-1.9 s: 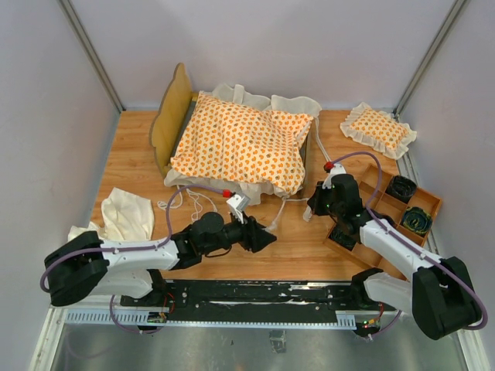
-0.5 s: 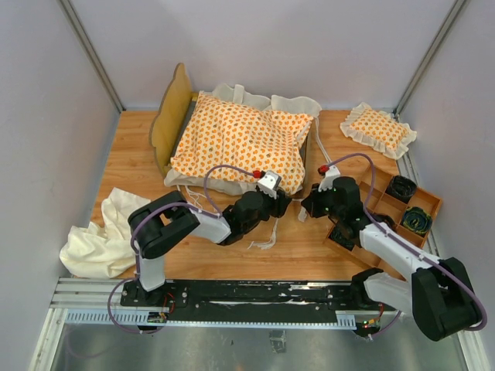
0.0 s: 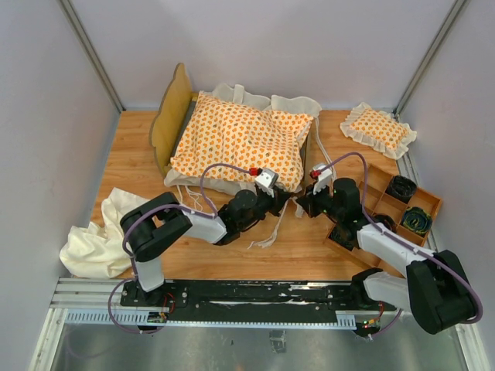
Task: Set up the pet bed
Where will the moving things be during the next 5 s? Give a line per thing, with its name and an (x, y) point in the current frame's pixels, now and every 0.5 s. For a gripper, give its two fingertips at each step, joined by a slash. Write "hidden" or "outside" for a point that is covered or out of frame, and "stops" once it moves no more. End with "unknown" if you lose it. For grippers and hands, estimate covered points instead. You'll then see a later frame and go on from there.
robot's left gripper: (291, 192)/(291, 192) (291, 191)/(291, 191) (283, 189)/(287, 192) (270, 206)/(273, 209) (271, 204)/(274, 209) (273, 203)/(277, 212) (277, 200)/(279, 209) (278, 202)/(280, 209) (280, 207)/(280, 207) (278, 201)/(278, 201) (272, 197)/(272, 197)
robot's right gripper: (297, 199)/(297, 199) (288, 192)/(288, 191) (280, 196)/(280, 196) (279, 198)/(279, 198) (279, 205)/(279, 205) (279, 208)/(279, 208) (279, 209)/(279, 209) (279, 208)/(279, 208) (278, 208)/(279, 207) (283, 203)/(289, 195) (291, 216)/(299, 215)

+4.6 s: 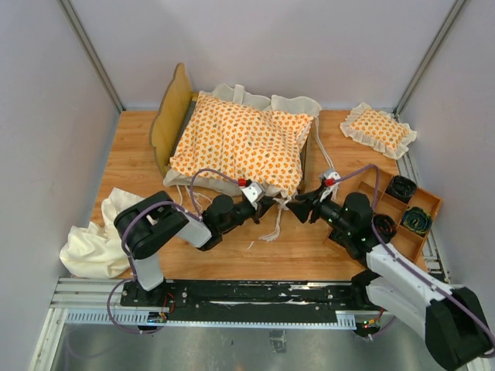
robot's left gripper: (276, 200)/(276, 200) (271, 197)/(271, 197) (268, 194)/(268, 194) (266, 194)/(266, 194) (260, 196)/(260, 196) (239, 206)/(239, 206) (234, 216)/(234, 216) (232, 216)/(232, 216) (227, 218)/(227, 218) (246, 225)/(247, 225) (252, 218)/(261, 223)
robot's right gripper: (287, 203)/(294, 197) (285, 222)/(293, 221) (272, 224)/(281, 223) (278, 220)/(278, 220) (313, 207)/(314, 207) (334, 197)/(334, 197) (338, 192)/(338, 192) (344, 185)/(344, 185) (343, 185)/(343, 185) (322, 196)/(322, 196) (307, 203)/(316, 203)

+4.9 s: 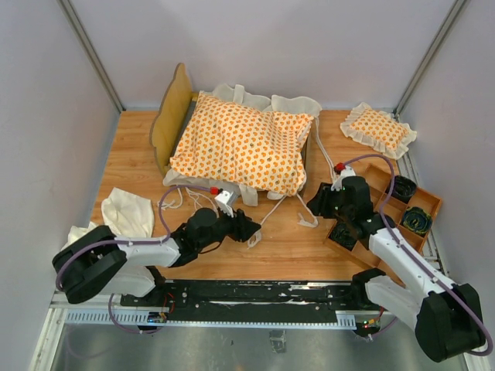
robot's left gripper: (252, 220)/(260, 225) (222, 190)/(238, 191) (215, 179)/(229, 178) (222, 172)/(233, 170) (222, 174)/(232, 172) (218, 171)/(229, 169) (210, 172)/(221, 170) (212, 163)/(226, 162) (251, 187)/(262, 192) (267, 196)/(278, 202) (277, 190)/(278, 190)
robot's right gripper: (308, 204)/(317, 204) (281, 201)/(291, 198) (273, 196)/(284, 197) (278, 189)/(279, 189) (294, 193)/(294, 193) (295, 193)/(304, 192) (307, 188)/(312, 188) (300, 191)/(307, 190) (292, 197)/(300, 195) (296, 189)/(296, 189) (296, 188)/(296, 188)

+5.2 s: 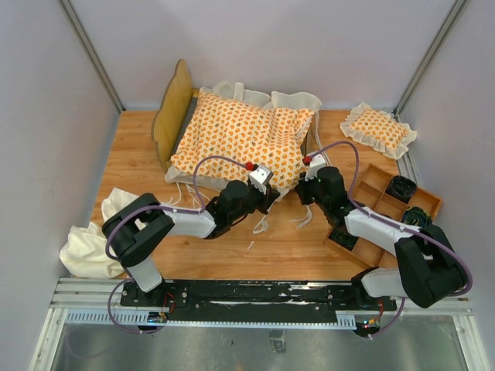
robot's left gripper: (279, 193)/(279, 193) (272, 186)/(276, 190) (273, 190)/(278, 198) (284, 198)/(287, 209) (271, 184)/(277, 196) (269, 181)/(269, 181) (273, 194)/(273, 194) (277, 209)/(277, 209) (268, 194)/(276, 209) (241, 156)/(258, 163) (209, 156)/(224, 157)
robot's right gripper: (296, 187)/(296, 187) (295, 189)/(295, 189) (286, 188)/(286, 188) (286, 188)/(286, 188) (285, 188)/(285, 188) (284, 189)/(284, 189) (292, 183)/(292, 183) (295, 183)/(295, 183) (301, 186)/(307, 186) (303, 180)/(313, 181) (293, 190)/(297, 191)

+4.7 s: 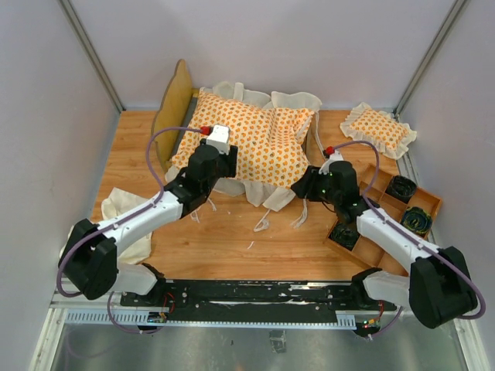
wooden pet bed frame with yellow headboard: (231, 134) (231, 134) (231, 134) (231, 134) (231, 134) (231, 134) (231, 134) (231, 134) (231, 134) (233, 134) (243, 139)
large orange-patterned cushion with frill and ties: (244, 142) (246, 142) (245, 142) (244, 142) (244, 142) (244, 142) (244, 142) (244, 142) (244, 142) (248, 143) (254, 154)
robot's left gripper: (220, 153)/(236, 157) (202, 158)/(217, 158) (219, 166)/(234, 168) (255, 213)/(268, 218) (259, 218)/(263, 219) (243, 220)/(243, 220) (236, 217)/(236, 217) (228, 207)/(246, 209) (211, 184)/(236, 182) (192, 181)/(217, 176) (167, 151)/(184, 142)
robot's right gripper: (292, 186)/(302, 187) (301, 183)/(301, 183) (302, 192)/(311, 191) (303, 199)/(311, 198) (307, 197)/(308, 197) (317, 191)/(317, 191) (323, 177)/(323, 177) (311, 178)/(320, 179) (312, 141)/(321, 143) (310, 138)/(314, 139) (322, 158)/(324, 158)

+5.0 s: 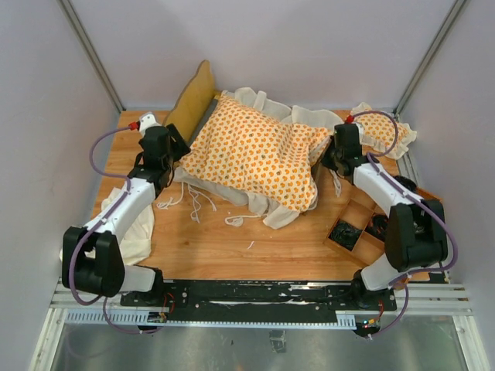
wooden pet bed frame with yellow headboard: (244, 139) (229, 144) (223, 147) (223, 148) (223, 148) (221, 147) (231, 145) (244, 141) (237, 135) (233, 134) (233, 134)
large orange-patterned cushion with frill and ties: (254, 155) (240, 160) (234, 162) (234, 163) (234, 163) (231, 162) (240, 159) (248, 155) (236, 148) (229, 146) (230, 146)
robot's left gripper: (167, 149)/(183, 140) (154, 133)/(164, 128) (172, 119)/(187, 113) (178, 126)/(196, 119) (188, 177)/(204, 170) (193, 183)/(206, 176) (198, 176)/(211, 170) (194, 144)/(211, 138) (183, 173)/(197, 161) (193, 192)/(201, 178) (196, 200)/(202, 189)
robot's right gripper: (323, 159)/(324, 160) (302, 179)/(304, 181) (297, 196)/(303, 198) (305, 143)/(317, 143) (288, 139)/(298, 137) (287, 150)/(291, 150) (300, 161)/(305, 161) (310, 175)/(315, 177) (288, 185)/(290, 186) (269, 186)/(274, 187) (271, 161)/(287, 160)

